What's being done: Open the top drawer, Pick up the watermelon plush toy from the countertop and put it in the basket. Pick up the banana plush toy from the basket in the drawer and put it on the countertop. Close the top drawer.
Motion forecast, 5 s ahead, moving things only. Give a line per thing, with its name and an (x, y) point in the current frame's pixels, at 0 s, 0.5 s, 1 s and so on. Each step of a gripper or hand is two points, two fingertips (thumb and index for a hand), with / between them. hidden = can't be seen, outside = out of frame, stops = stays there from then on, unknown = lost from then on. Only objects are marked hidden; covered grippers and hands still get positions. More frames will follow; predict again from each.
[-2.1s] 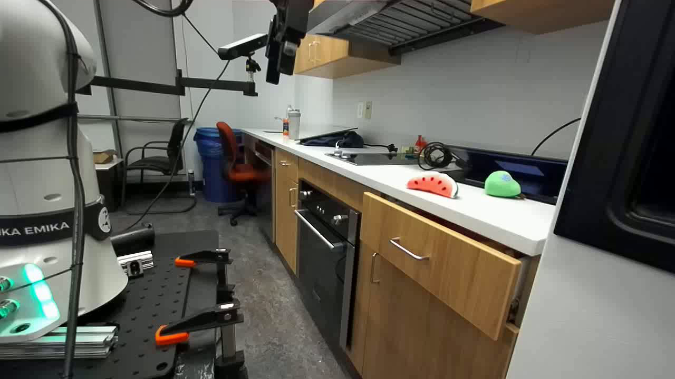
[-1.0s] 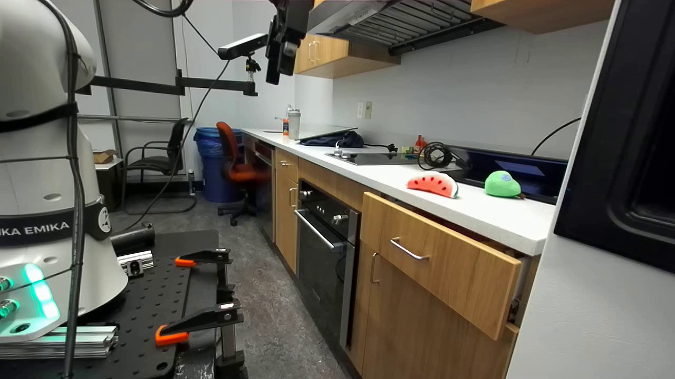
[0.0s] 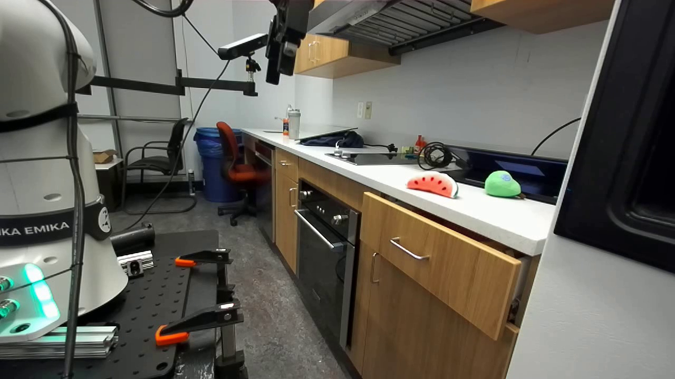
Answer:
gripper: (286, 74)/(273, 83) (286, 77)/(274, 86) (299, 90)/(282, 100) (329, 106)/(307, 112) (350, 126)/(328, 128) (359, 151)/(340, 149) (364, 170)/(358, 169) (381, 179)/(381, 179) (389, 194)/(389, 194) (402, 198)/(402, 197) (417, 201)/(417, 201)

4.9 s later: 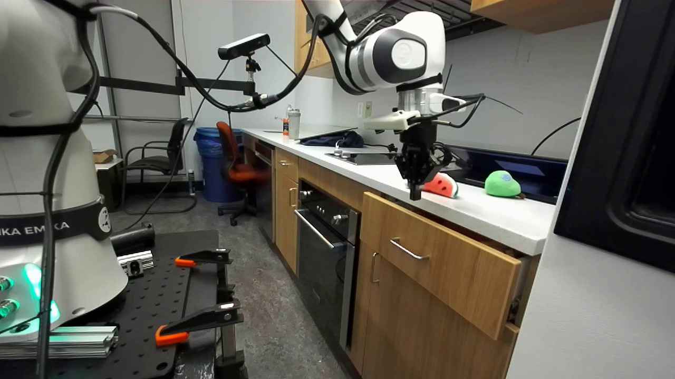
wooden drawer with metal handle: (439, 259) (439, 259) (439, 259) (438, 259) (434, 261) (428, 263) (420, 266) (413, 270) stops
banana plush toy: hidden hidden hidden hidden (482, 250) (470, 253) (455, 256) (442, 259) stops
red checkered basket: hidden hidden hidden hidden (463, 239) (452, 241) (439, 244) (427, 247) stops
red tomato plush toy: hidden hidden hidden hidden hidden (423, 238) (411, 242) (398, 246) stops
gripper: (416, 200)/(415, 199) (421, 210)/(421, 210) (428, 216)/(428, 216) (430, 218)/(429, 218) (417, 228)/(416, 228) (407, 230)/(407, 230) (391, 227)/(391, 227) (367, 224)/(367, 224) (360, 217)/(360, 217) (380, 187)/(379, 187) (391, 188)/(391, 188)

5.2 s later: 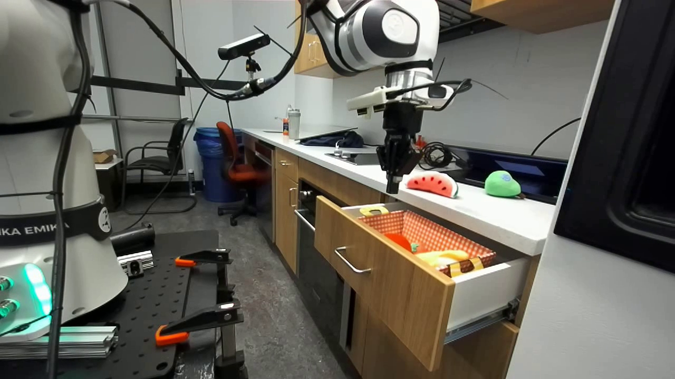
wooden drawer with metal handle: (411, 271) (411, 271) (411, 271) (411, 271) (407, 273) (400, 276) (394, 278) stops
banana plush toy: (439, 260) (439, 260) (439, 260) (439, 260) (430, 263) (417, 266) (407, 268) stops
red checkered basket: (424, 247) (424, 247) (424, 247) (424, 247) (415, 250) (402, 253) (392, 255) stops
red tomato plush toy: (395, 246) (395, 246) (395, 246) (395, 246) (387, 248) (374, 252) (364, 254) stops
gripper: (393, 193)/(393, 193) (389, 212)/(389, 212) (383, 226)/(383, 226) (380, 235)/(379, 235) (372, 239)/(371, 239) (350, 242)/(350, 242) (345, 242)/(344, 242) (365, 220)/(363, 219) (398, 197)/(384, 193) (424, 170)/(403, 167) (433, 163)/(415, 160)

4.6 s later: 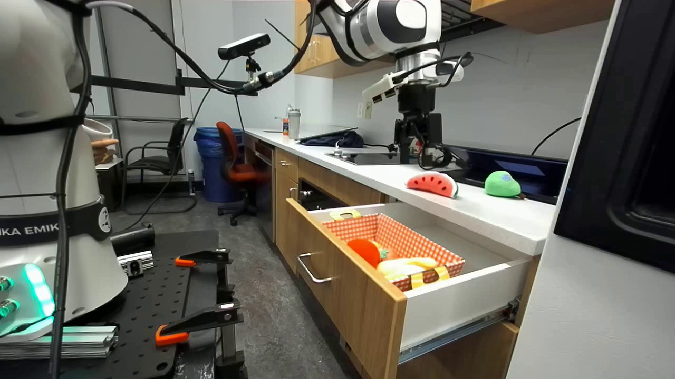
watermelon slice plush toy: (432, 185) (432, 185) (432, 185) (432, 185) (432, 185) (432, 185) (435, 184) (429, 186) (418, 192) (408, 197) (391, 206)
white VR controller: (94, 135) (107, 135) (110, 142) (114, 148) (115, 154) (115, 158) (105, 150) hidden hidden hidden hidden
human hand: (93, 134)/(118, 141) (106, 133)/(131, 141) (108, 141)/(133, 149) (111, 147)/(136, 156) (112, 153)/(136, 163) (112, 157)/(134, 166) (102, 150)/(125, 158) outside outside outside outside
gripper: (427, 166)/(406, 164) (434, 162)/(417, 159) (430, 159)/(418, 154) (431, 169)/(421, 163) (435, 176)/(425, 169) (439, 184)/(432, 179) (439, 184)/(437, 182) (440, 183)/(439, 182) (433, 186)/(431, 185) (417, 194)/(416, 193) (397, 208)/(397, 207)

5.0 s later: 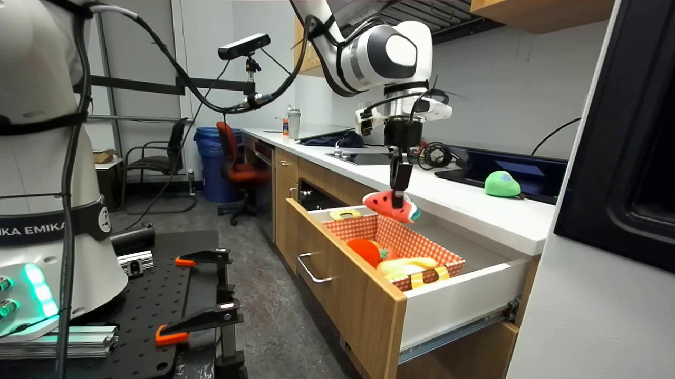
watermelon slice plush toy: (391, 206) (379, 215) (381, 238) stops
gripper: (397, 208)/(397, 207) (384, 217)/(383, 216) (384, 217)/(381, 214) (388, 211)/(384, 205) (392, 211)/(393, 203) (394, 218)/(401, 206) (402, 231)/(411, 217) (401, 241)/(411, 225) (397, 253)/(411, 236) (394, 262)/(411, 244) (395, 270)/(414, 252)

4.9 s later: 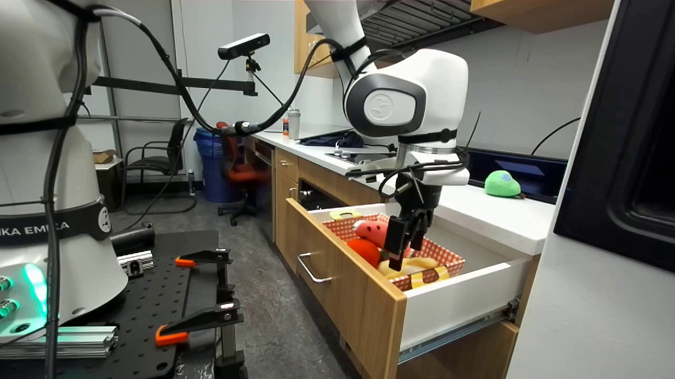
banana plush toy: (407, 268) (407, 269) (407, 270) (406, 270) (405, 263) (409, 242) (425, 205) (440, 169) (451, 147) (454, 146) (459, 162)
red tomato plush toy: (364, 254) (364, 254) (364, 254) (363, 254) (361, 251) (361, 249) (368, 254) (375, 259) stops
white VR controller: hidden hidden hidden hidden hidden hidden hidden hidden (104, 119) (113, 130) (110, 133)
human hand: outside outside outside outside outside outside outside outside (104, 118)/(131, 124) (115, 128)/(141, 134) (111, 131)/(138, 137)
gripper: (395, 269)/(414, 251) (400, 275)/(418, 256) (410, 274)/(419, 264) (416, 270)/(417, 269) (408, 259)/(409, 258) (415, 230)/(415, 229) (436, 188)/(436, 187) (449, 150)/(448, 150) (457, 127)/(457, 127) (460, 129)/(460, 129) (465, 129)/(458, 130)

